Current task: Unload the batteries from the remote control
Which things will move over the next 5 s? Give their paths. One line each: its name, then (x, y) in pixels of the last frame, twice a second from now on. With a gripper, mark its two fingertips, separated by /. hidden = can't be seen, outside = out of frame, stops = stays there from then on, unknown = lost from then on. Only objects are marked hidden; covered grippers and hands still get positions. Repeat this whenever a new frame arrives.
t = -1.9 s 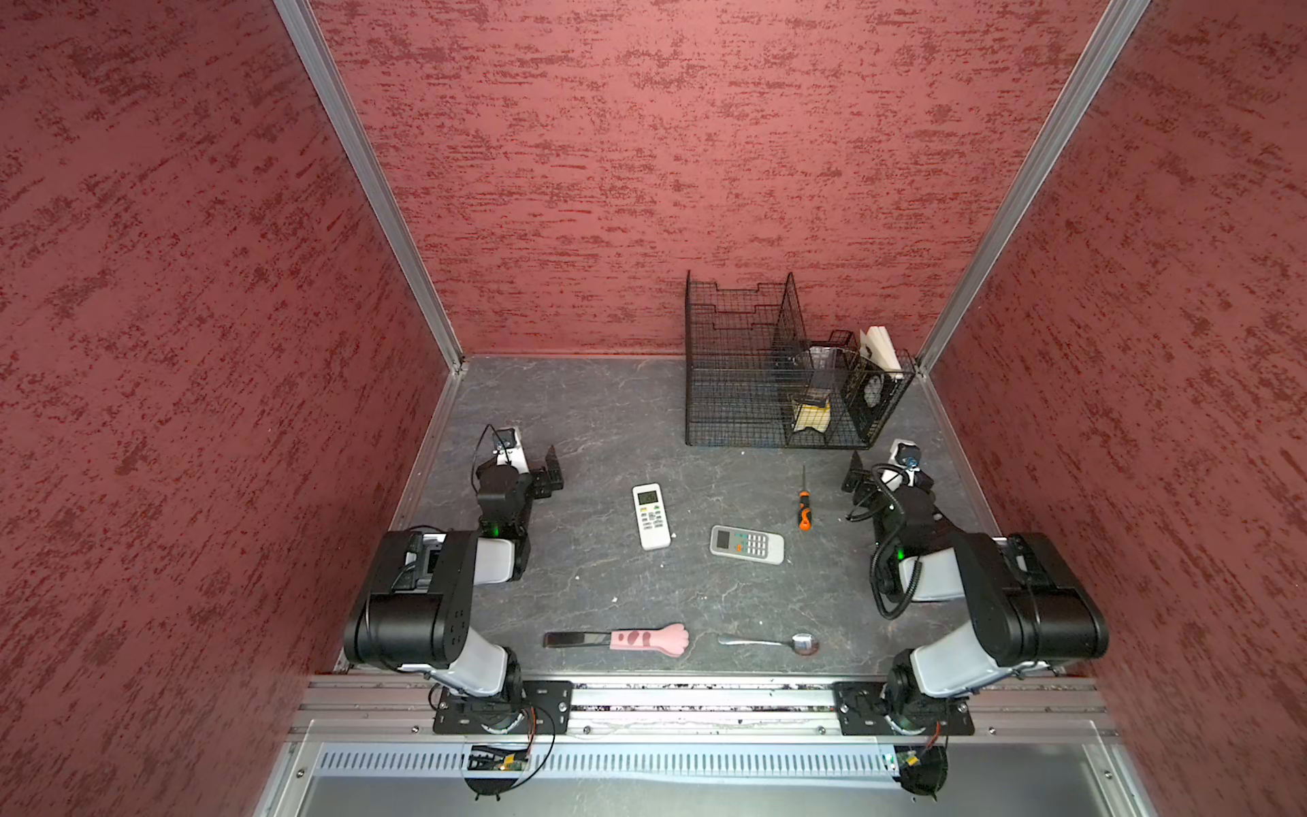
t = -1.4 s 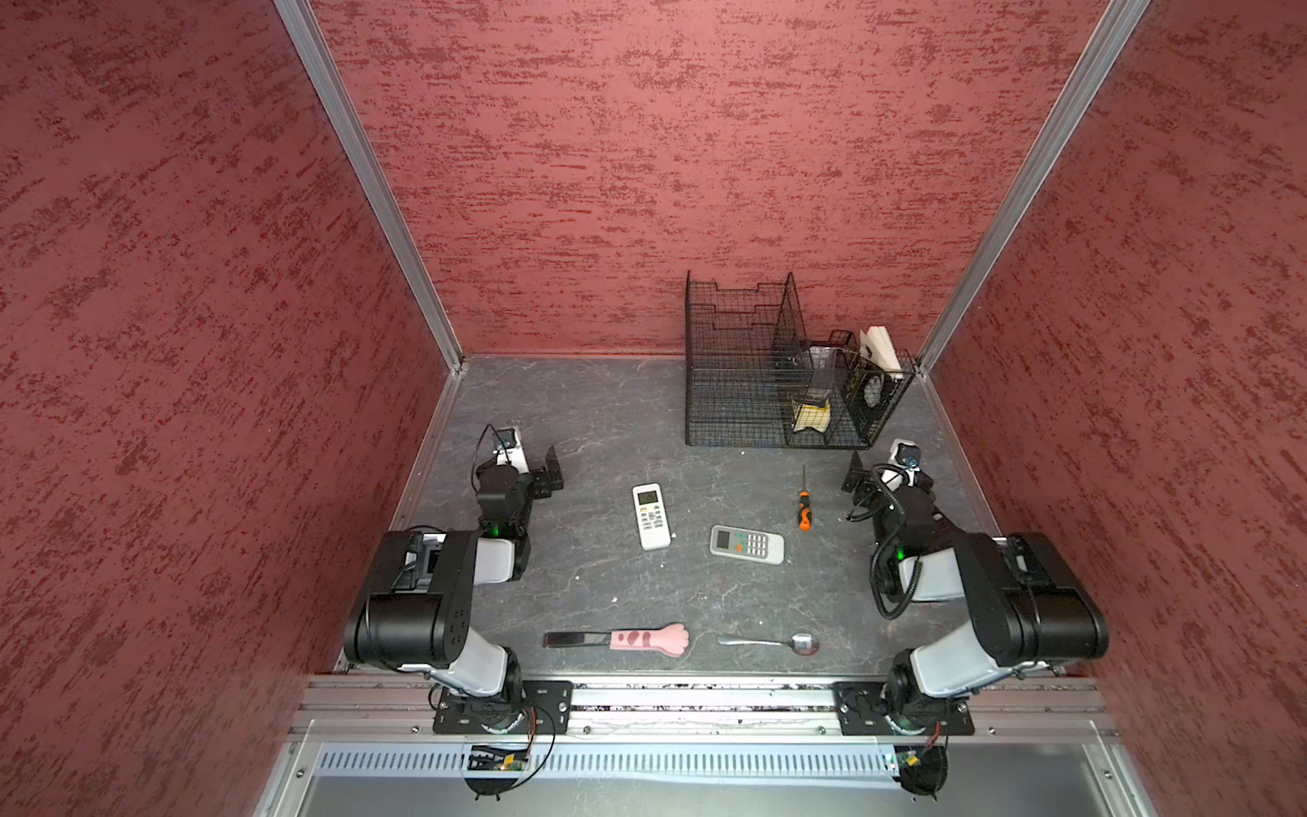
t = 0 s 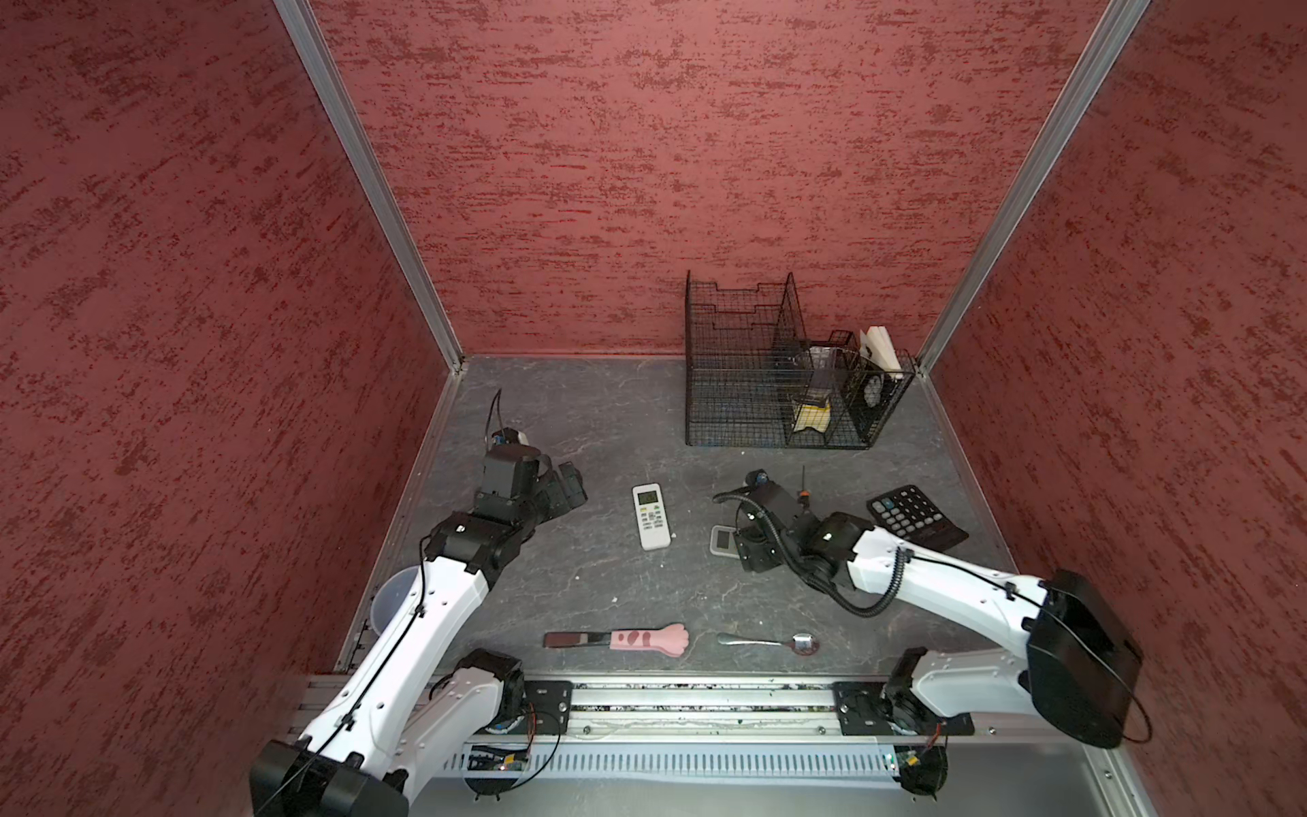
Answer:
white remote control with colored buttons: (747, 545) (747, 545) (748, 544) (754, 539) (758, 535) (752, 525) (754, 519) (745, 513) (736, 508) (730, 502) (726, 495)
robot's left gripper: (531, 495)/(579, 476) (528, 501)/(577, 481) (527, 501)/(575, 480) (527, 502)/(575, 481) (532, 503)/(580, 482) (540, 504)/(587, 482) (558, 501)/(605, 481) (647, 507)/(683, 495) (696, 484)/(718, 475) (714, 472)/(729, 466) (724, 464)/(727, 462)
robot's right gripper: (739, 543)/(776, 529) (724, 556)/(764, 533) (726, 561)/(765, 532) (736, 536)/(777, 511) (733, 532)/(771, 515) (747, 551)/(780, 539) (747, 549)/(771, 541) (740, 532)/(764, 524) (726, 526)/(749, 518) (719, 518)/(742, 510) (714, 511)/(736, 504)

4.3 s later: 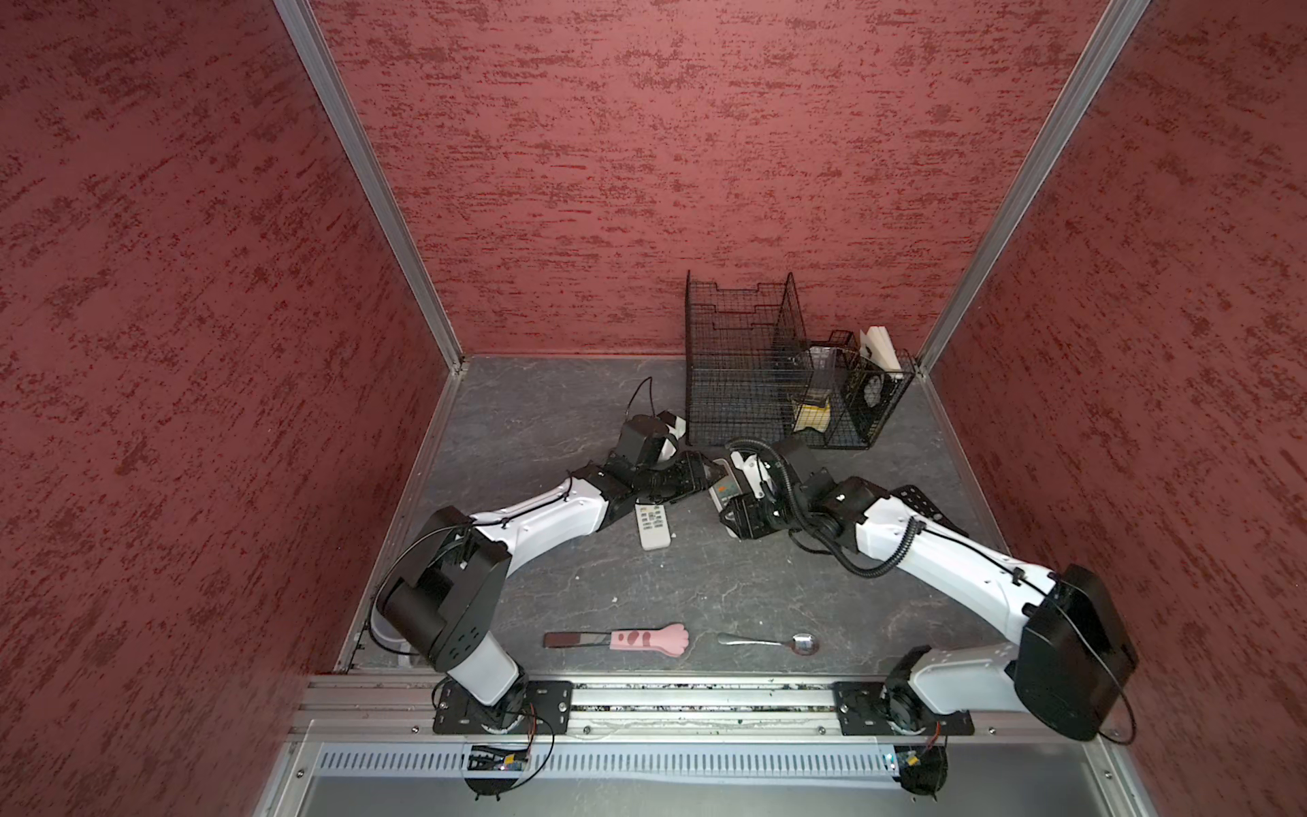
white remote control with colored buttons: (731, 504) (728, 499) (723, 490) (698, 462) (707, 455) (709, 455) (712, 454) (712, 457) (711, 464) (702, 470) (688, 473)
robot's left gripper: (707, 481)/(725, 473) (722, 469)/(728, 465) (717, 459)/(721, 456) (698, 431)/(700, 430) (706, 423)/(707, 422) (713, 422)/(714, 422) (715, 422)/(716, 422) (703, 415)/(706, 414) (642, 411)/(652, 394) (640, 456)/(659, 427) (648, 479)/(666, 450)
robot's right gripper: (721, 519)/(743, 510) (716, 514)/(739, 507) (709, 506)/(736, 499) (708, 485)/(730, 482) (705, 480)/(717, 477) (705, 477)/(711, 475) (706, 479)/(709, 477) (708, 476)/(711, 474) (729, 469)/(735, 467) (708, 494)/(715, 488) (701, 499)/(706, 493)

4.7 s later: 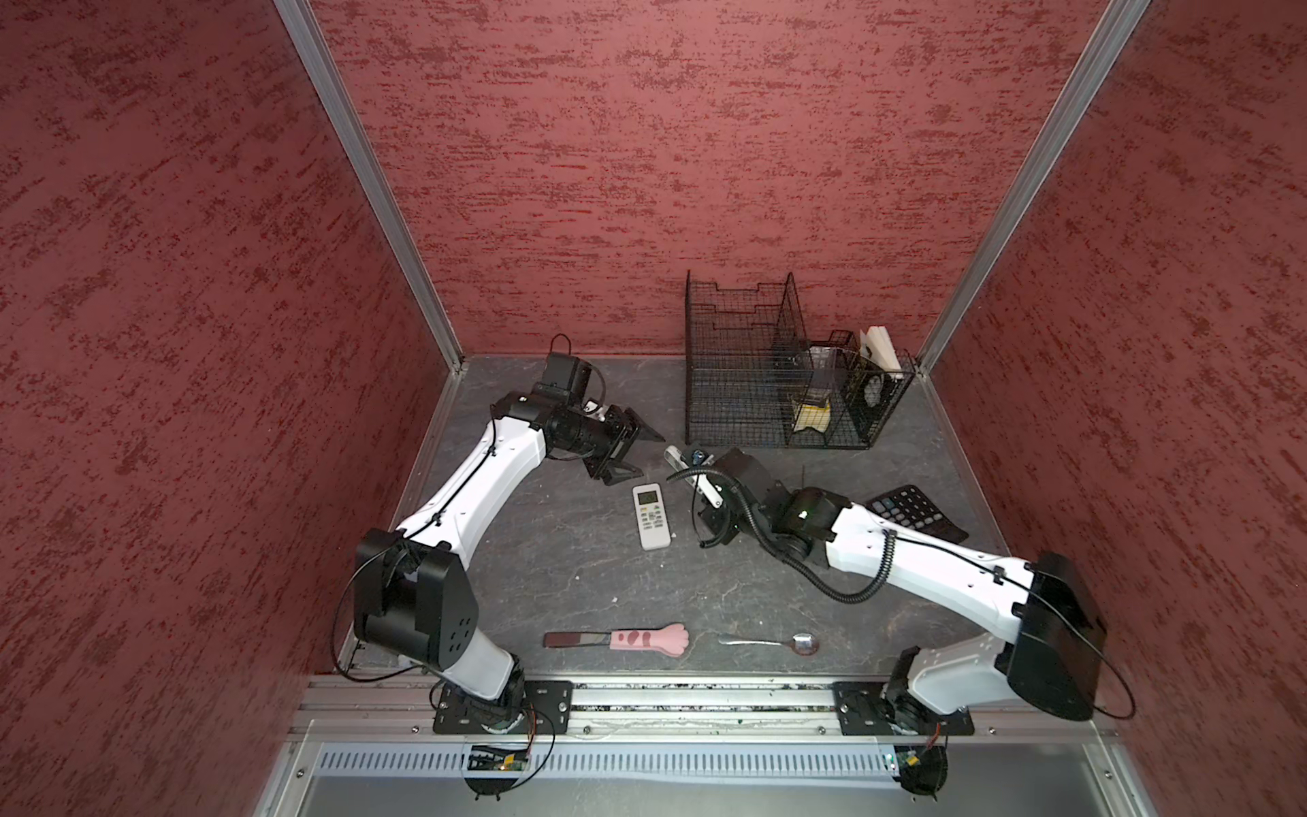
white remote control with colored buttons: (692, 472) (685, 473) (677, 475) (670, 476) (670, 474) (672, 458) (676, 440) (682, 431) stops
robot's left gripper: (643, 471)/(663, 441) (651, 481)/(667, 455) (659, 479)/(671, 460) (664, 476)/(670, 466) (661, 473)/(665, 466) (655, 446)/(657, 440) (664, 432)/(664, 427) stops
robot's right gripper: (705, 497)/(711, 491) (697, 502)/(703, 496) (688, 500)/(693, 493) (686, 498)/(691, 491) (681, 497)/(694, 483) (697, 504)/(722, 485) (716, 459)/(737, 458) (714, 436)/(730, 442) stops

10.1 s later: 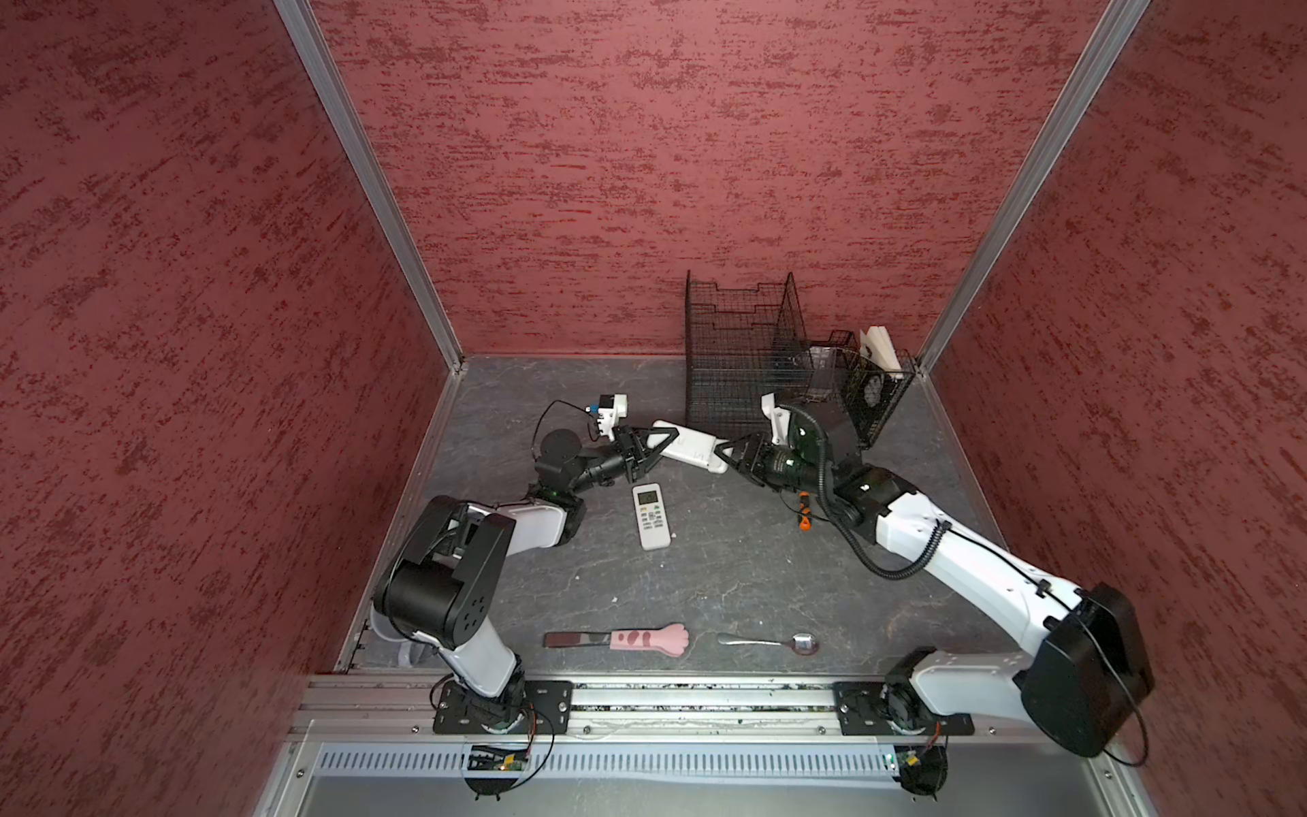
white remote control with colored buttons: (688, 447) (690, 447) (717, 478) (747, 514) (755, 527) (760, 538) (752, 542) (747, 549) (745, 559) (744, 565) (745, 570)
small white battery cover: (719, 455) (744, 454) hidden hidden hidden (839, 510) (839, 507) (839, 507) (839, 507) hidden hidden
robot's left gripper: (678, 436)/(678, 433) (673, 434)/(673, 431) (712, 471)/(713, 467) (738, 509)/(741, 507) (753, 515)/(756, 513) (753, 527)/(757, 525) (746, 532)/(749, 530) (736, 543)/(743, 540) (724, 556)/(738, 550) (711, 567)/(730, 560) (710, 553)/(730, 550)
robot's right gripper: (716, 448)/(721, 452) (720, 448)/(721, 449) (806, 435)/(808, 436) (828, 478)/(831, 480) (836, 496)/(840, 497) (833, 495)/(849, 501) (838, 477)/(856, 486) (835, 483)/(853, 492) (827, 484)/(845, 493) (814, 489)/(832, 498) (799, 509)/(808, 512)

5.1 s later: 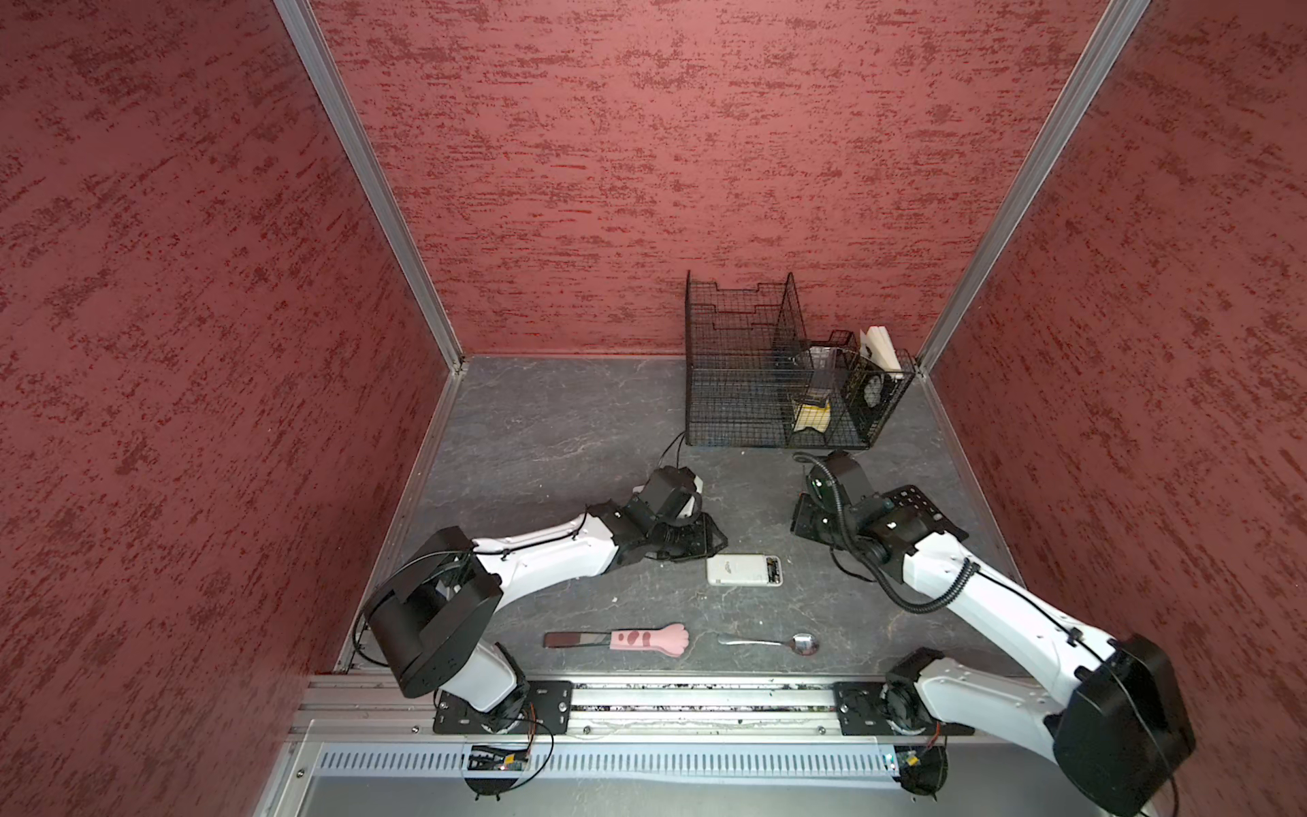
orange-handled screwdriver: hidden (805, 500) (805, 500) (805, 500) (805, 500) (805, 500) hidden hidden hidden (727, 475) (718, 471)
robot's left gripper: (712, 546)/(726, 543) (716, 531)/(719, 531) (720, 544)/(723, 544) (718, 549)/(720, 549) (706, 531)/(716, 529) (706, 486)/(720, 482) (695, 480)/(708, 476) (693, 482)/(707, 476) (689, 474)/(702, 467) (696, 469)/(708, 463) (703, 464)/(715, 457)
robot's right gripper: (797, 514)/(800, 515) (776, 571)/(777, 572) (774, 593)/(774, 593) (763, 588)/(764, 588) (771, 588)/(776, 589) (806, 530)/(830, 539) (795, 512)/(817, 518) (793, 514)/(804, 517) (752, 511)/(763, 510) (725, 502)/(735, 500) (715, 498)/(725, 495)

